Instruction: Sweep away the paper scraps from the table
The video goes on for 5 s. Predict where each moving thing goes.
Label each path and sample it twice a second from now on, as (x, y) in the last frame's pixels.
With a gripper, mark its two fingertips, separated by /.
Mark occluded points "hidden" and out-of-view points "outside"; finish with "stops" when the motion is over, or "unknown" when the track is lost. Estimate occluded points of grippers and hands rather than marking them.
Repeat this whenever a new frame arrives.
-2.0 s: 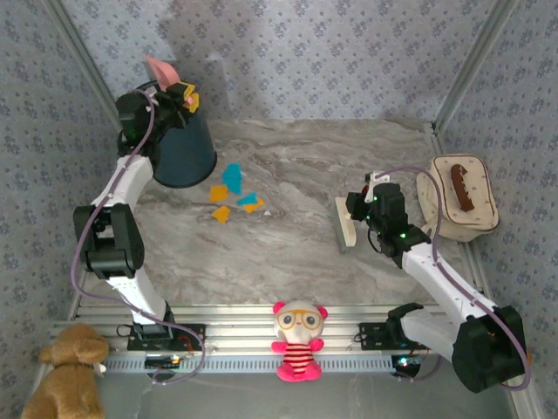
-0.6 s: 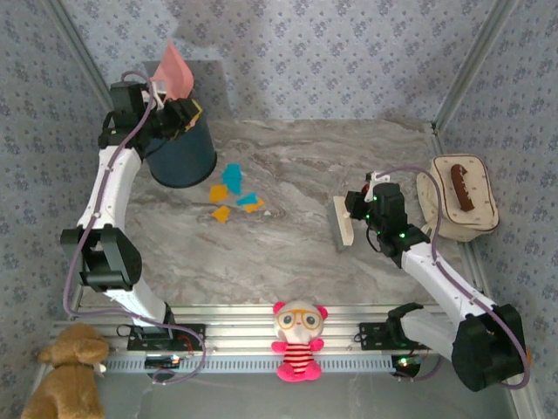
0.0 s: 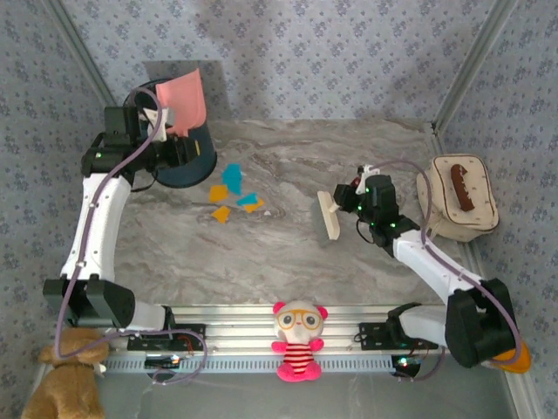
pink dustpan: (181, 107) (172, 132) (174, 145) (175, 148) (175, 149) stops
cream hand brush: (330, 215) (283, 191) (254, 175) (261, 179) (278, 187) (295, 196) (302, 195) (271, 186) (239, 186) (232, 191) (244, 196)
large blue paper scrap: (232, 178) (232, 178) (232, 178) (244, 182) (260, 186) (276, 191) hidden (296, 200) stops
small blue paper scrap: (248, 200) (248, 200) (248, 200) (261, 204) (277, 210) (293, 216) (310, 220) stops
orange paper scrap: (218, 193) (218, 193) (218, 193) (219, 194) (220, 195) (221, 196) (221, 196) (221, 196) (220, 197) (220, 197) (230, 200)
orange paper scrap: (254, 205) (254, 205) (254, 205) (265, 209) (280, 214) (295, 218) (312, 223) stops
robot's left gripper: (192, 151)/(197, 149) (181, 177)/(188, 177) (182, 191)/(189, 190) (182, 192)/(188, 191) (182, 193)/(189, 192) stops
robot's right gripper: (338, 187)/(343, 188) (295, 162)/(300, 164) (264, 147)/(268, 149) (260, 152)/(264, 154) (285, 165)/(290, 167) (304, 168)/(309, 170) (311, 170)/(317, 171) (277, 150)/(282, 151) (246, 157)/(250, 159) (244, 165)/(248, 167) (253, 171)/(258, 173)

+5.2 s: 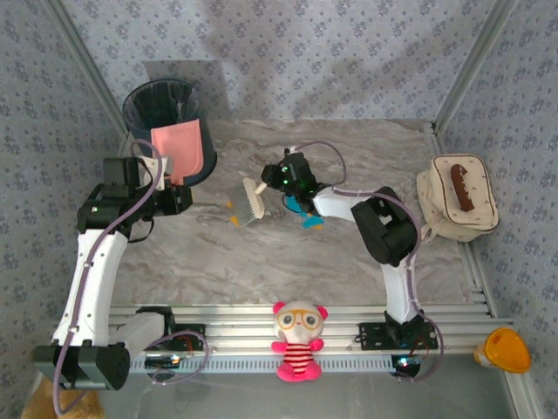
pink dustpan: (178, 153) (182, 155) (192, 158) (228, 179) (255, 215) (270, 237) (278, 244) (280, 245) (283, 244) stops
cream hand brush: (253, 198) (282, 199) (304, 200) (311, 197) (349, 204) (363, 213) (357, 217) (346, 221) (337, 223) (330, 224) (323, 225)
large blue paper scrap: (296, 200) (297, 201) (308, 201) hidden (309, 199) stops
small blue paper scrap: (313, 221) (313, 221) (318, 226) (320, 228) (320, 228) (320, 228) (320, 228) (319, 228) (317, 229) (311, 230) (303, 233)
orange paper scrap: (236, 202) (269, 205) (295, 207) (302, 209) (303, 209) (303, 209) (303, 209) (303, 209) (303, 209) (301, 208) (298, 208)
orange paper scrap: (238, 218) (271, 221) (296, 223) (303, 228) (303, 228) (303, 228) (303, 228) (303, 228) (303, 228) (300, 228) (293, 229)
orange paper scrap: (316, 224) (316, 224) (322, 230) (323, 231) (323, 231) (323, 231) (323, 231) (323, 232) (321, 232) (314, 234) (305, 237)
robot's left gripper: (185, 197)/(191, 196) (188, 198)/(194, 198) (195, 200)/(201, 200) (213, 218)/(220, 219) (224, 242)/(230, 246) (237, 256)/(241, 261) (243, 258)/(247, 263) (244, 259)/(248, 264) (248, 260)/(252, 265) stops
robot's right gripper: (265, 171)/(270, 173) (291, 171)/(296, 172) (307, 172)/(314, 172) (316, 169)/(322, 169) (351, 178)/(358, 179) (360, 187)/(368, 187) (352, 193)/(359, 192) (339, 194)/(346, 193) (328, 196)/(335, 195) (319, 201)/(325, 198) (312, 204)/(318, 201)

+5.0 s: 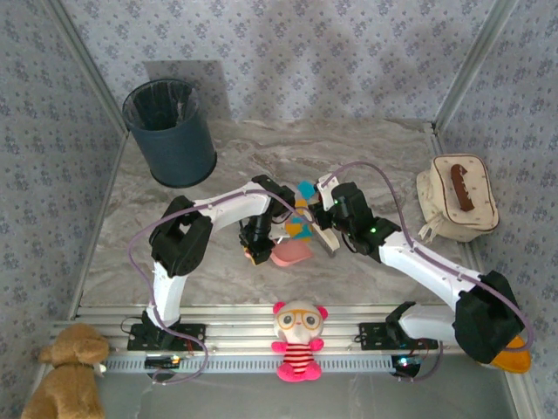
pink dustpan: (285, 243) (283, 240) (279, 237) (277, 235) (277, 234) (278, 233) (279, 231) stops
cream hand brush: (323, 225) (325, 224) (343, 210) (346, 194) (334, 183) (321, 187) (314, 198) (309, 207) (305, 211) (310, 213) (324, 208)
large blue paper scrap: (304, 199) (305, 199) (305, 199) (305, 199) (304, 199) (302, 202) (297, 207) (292, 213) (289, 216) stops
small blue paper scrap: (303, 233) (295, 232) (289, 229) (287, 227) (287, 227) (285, 227) (281, 229) (276, 232) (275, 235) stops
orange paper scrap: (298, 208) (299, 208) (297, 207) (296, 206) (296, 206) (295, 209) (294, 216) (290, 222) (287, 227) stops
orange paper scrap: (293, 229) (288, 226) (282, 222) (280, 220) (280, 220) (279, 220) (277, 221) (274, 224) (273, 228) stops
orange paper scrap: (305, 237) (296, 235) (290, 232) (289, 230) (289, 230) (287, 231) (284, 233) (279, 235) hidden hidden hidden
robot's left gripper: (251, 259)/(255, 264) (249, 255)/(253, 260) (245, 252)/(249, 257) (243, 251)/(248, 256) (244, 251)/(248, 256) (245, 250)/(249, 255) (246, 248)/(250, 253) (246, 247)/(251, 252) (248, 248)/(253, 252) stops
robot's right gripper: (312, 204)/(318, 201) (313, 203)/(319, 200) (335, 186)/(342, 184) (344, 165)/(351, 164) (325, 158)/(331, 155) (306, 167)/(312, 163) (298, 181)/(303, 177) (292, 189)/(298, 185) (291, 191)/(296, 187) (299, 188)/(305, 185) (313, 185)/(319, 183)

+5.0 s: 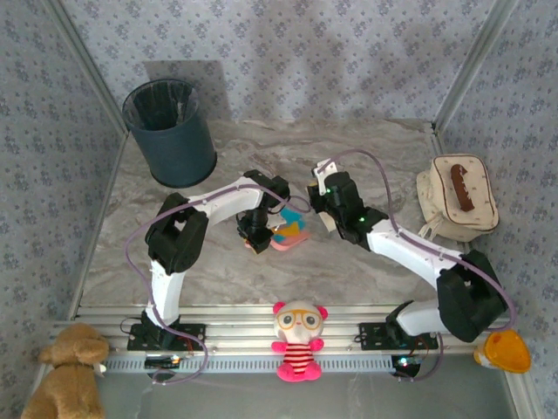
pink dustpan: (282, 230) (284, 230) (285, 230) (286, 231) (287, 236) (287, 236) (287, 234) (285, 222) (283, 199) (280, 175) (264, 142)
cream hand brush: (324, 208) (316, 211) (308, 214) (318, 206) (314, 212) (306, 213) (313, 210) (328, 207) (342, 207) (350, 211) (351, 212)
large blue paper scrap: (292, 217) (291, 219) (289, 221) (289, 221) (296, 225) (292, 226) (292, 225) (289, 211) (284, 187) (279, 165) (262, 133)
small blue paper scrap: (277, 237) (278, 237) (278, 237) (278, 237) (282, 244) (279, 242) (280, 241) (280, 230) (278, 207) (275, 184) (262, 153)
orange paper scrap: (289, 229) (289, 228) (289, 227) (289, 228) (298, 233) (291, 231) (290, 232) (290, 222) (288, 197) (283, 171) (266, 139)
orange paper scrap: (276, 229) (276, 229) (276, 230) (276, 230) (280, 238) (278, 235) (277, 234) (276, 224) (273, 204) (269, 182) (254, 152)
orange paper scrap: hidden hidden hidden hidden (287, 238) (285, 236) (285, 236) (284, 225) (283, 202) (279, 178) (263, 146)
robot's left gripper: (251, 247)/(256, 252) (252, 247)/(257, 252) (253, 248)/(257, 253) (253, 249)/(257, 253) (254, 253)/(258, 258) (253, 253)/(258, 258) (253, 252)/(257, 257) (255, 241)/(260, 245) (256, 225)/(261, 229) (258, 207)/(263, 210) (251, 179)/(256, 181)
robot's right gripper: (313, 185)/(320, 182) (302, 188)/(308, 186) (301, 188)/(307, 185) (310, 182)/(316, 180) (305, 187)/(311, 185) (298, 189)/(304, 186) (306, 185)/(313, 183) (324, 182)/(331, 180) (345, 183)/(352, 183) (352, 187)/(359, 186) (352, 187)/(359, 187)

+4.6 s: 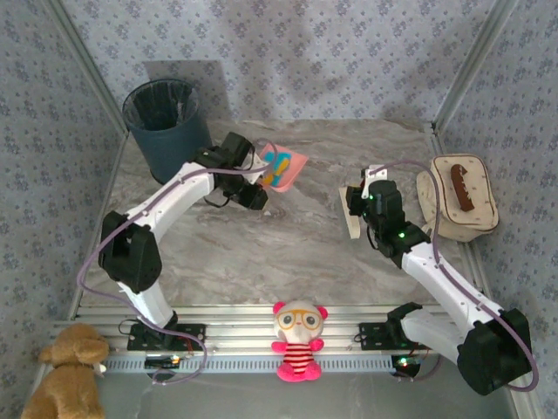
pink dustpan: (279, 170) (261, 134) (230, 97) (210, 86) (186, 79) (173, 77) stops
large blue paper scrap: (278, 161) (258, 127) (227, 92) (210, 81) (184, 75) (168, 78) (167, 79) (165, 80) (163, 80) hidden hidden
small blue paper scrap: (275, 180) (259, 146) (232, 111) (218, 101) hidden hidden hidden hidden hidden hidden hidden
orange paper scrap: (282, 166) (262, 133) (232, 97) (214, 89) (192, 81) hidden hidden hidden hidden hidden hidden
orange paper scrap: (268, 178) (251, 145) (224, 112) (208, 107) hidden hidden hidden hidden hidden hidden hidden
orange paper scrap: (278, 173) (260, 140) (232, 105) (220, 98) hidden hidden hidden hidden hidden hidden hidden
robot's left gripper: (257, 202)/(263, 205) (248, 172)/(254, 174) (229, 141)/(235, 141) (217, 126)/(222, 124) (201, 113)/(205, 109) (194, 108)/(197, 103) (197, 104)/(198, 98) (197, 100)/(197, 93) (197, 95)/(195, 89) (199, 88)/(196, 81) (199, 88)/(195, 81)

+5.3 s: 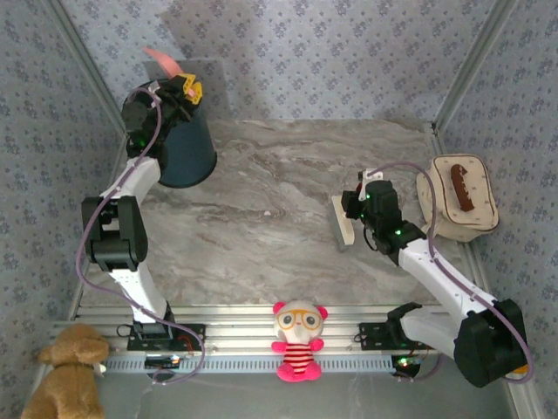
pink dustpan: (173, 72) (180, 79) (186, 82) (197, 80) (226, 101) (256, 133) (275, 159) (285, 178) (288, 187) (289, 191) (289, 193)
robot's left gripper: (198, 83)/(193, 77) (203, 90)/(200, 84) (209, 105)/(208, 99) (215, 113)/(218, 109) (229, 140)/(235, 138) (243, 167)/(249, 168) (256, 190)/(262, 192) (261, 204)/(266, 206) (263, 211)/(268, 214) (264, 215)/(269, 217) (263, 216)/(268, 219)

